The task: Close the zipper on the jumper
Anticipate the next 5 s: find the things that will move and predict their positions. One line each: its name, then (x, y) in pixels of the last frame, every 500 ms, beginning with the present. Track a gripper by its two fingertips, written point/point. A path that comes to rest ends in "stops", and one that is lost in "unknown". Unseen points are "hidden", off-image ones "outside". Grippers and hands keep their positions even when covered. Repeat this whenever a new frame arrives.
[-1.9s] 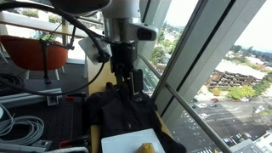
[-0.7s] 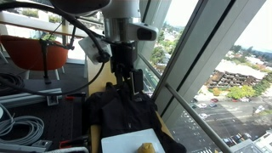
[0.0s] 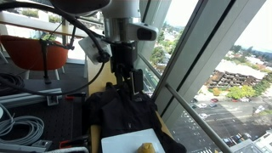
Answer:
gripper: (133, 100)/(120, 86) (133, 100)/(120, 86) (133, 99)/(120, 86) (136, 99)/(125, 86) (136, 111)/(127, 97) (141, 118)/(133, 104) (138, 124)/(132, 110) (135, 126)/(130, 113) (133, 128)/(128, 115) (135, 128)/(130, 115) (133, 129)/(129, 116)

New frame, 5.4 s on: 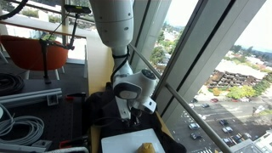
small zipper pull: (130, 125) (130, 125) (130, 124) (129, 119) (127, 114) (127, 113) (128, 111) (128, 109) (128, 106) (128, 103) (129, 100)
gripper: (131, 126)/(128, 119) (129, 123)/(129, 122) (130, 122)/(130, 121) (129, 117)/(129, 116) (126, 113)/(125, 112) (125, 112)/(124, 111) (127, 110)/(126, 109) (126, 108)/(125, 107) (126, 106)/(125, 105) (124, 103)/(124, 103) (126, 101)/(125, 101)

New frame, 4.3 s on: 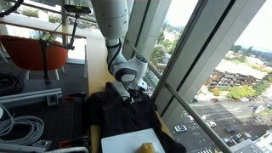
small zipper pull: (128, 105) (129, 102) (130, 99) (129, 96) (128, 95) (128, 91) (125, 87) (124, 85) stops
gripper: (125, 105)/(124, 104) (125, 103)/(124, 102) (126, 99)/(126, 99) (125, 96)/(124, 96) (124, 96)/(123, 95) (124, 92)/(124, 91) (122, 88)/(122, 88) (121, 87)/(121, 87) (122, 83)/(121, 83) (122, 83)/(121, 82) (123, 81)/(118, 78)

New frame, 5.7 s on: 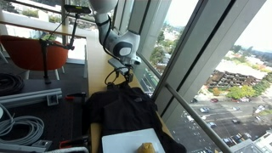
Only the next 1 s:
gripper: (126, 84)/(118, 78) (126, 97)/(117, 88) (122, 104)/(113, 94)

